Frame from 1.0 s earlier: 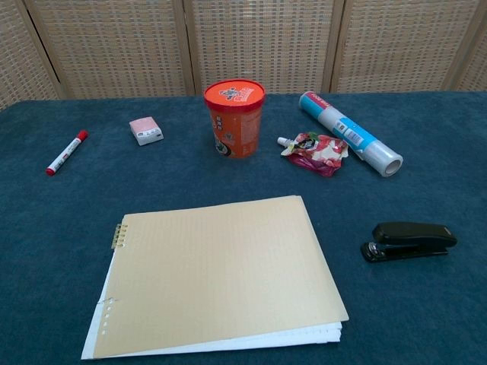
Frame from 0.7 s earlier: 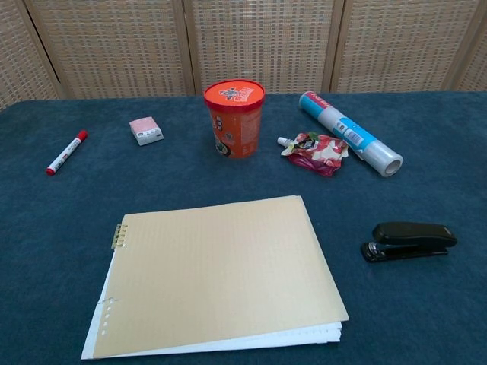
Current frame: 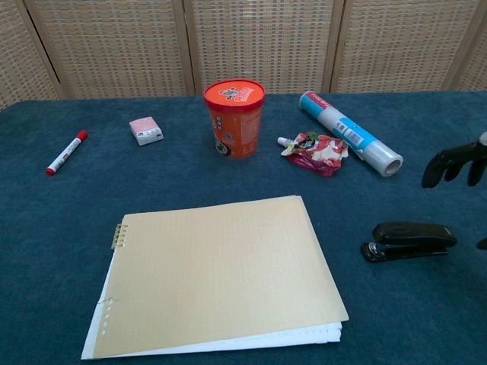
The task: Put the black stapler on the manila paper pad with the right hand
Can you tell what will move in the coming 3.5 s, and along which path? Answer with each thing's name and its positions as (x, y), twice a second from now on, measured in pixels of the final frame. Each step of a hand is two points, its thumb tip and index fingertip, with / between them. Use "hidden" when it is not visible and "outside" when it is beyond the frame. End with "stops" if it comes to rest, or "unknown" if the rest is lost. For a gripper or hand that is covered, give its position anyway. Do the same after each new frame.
black stapler: (409, 242) (409, 242) (409, 242) (369, 212) (304, 211) (247, 254) (236, 264) (236, 264)
right robot hand: (478, 246)/(426, 185) (412, 265)/(377, 221) (399, 262)/(378, 227) (361, 234)/(339, 200) (302, 234)/(271, 202) (251, 280)/(208, 250) (281, 249)/(203, 191) (430, 166)/(359, 77)

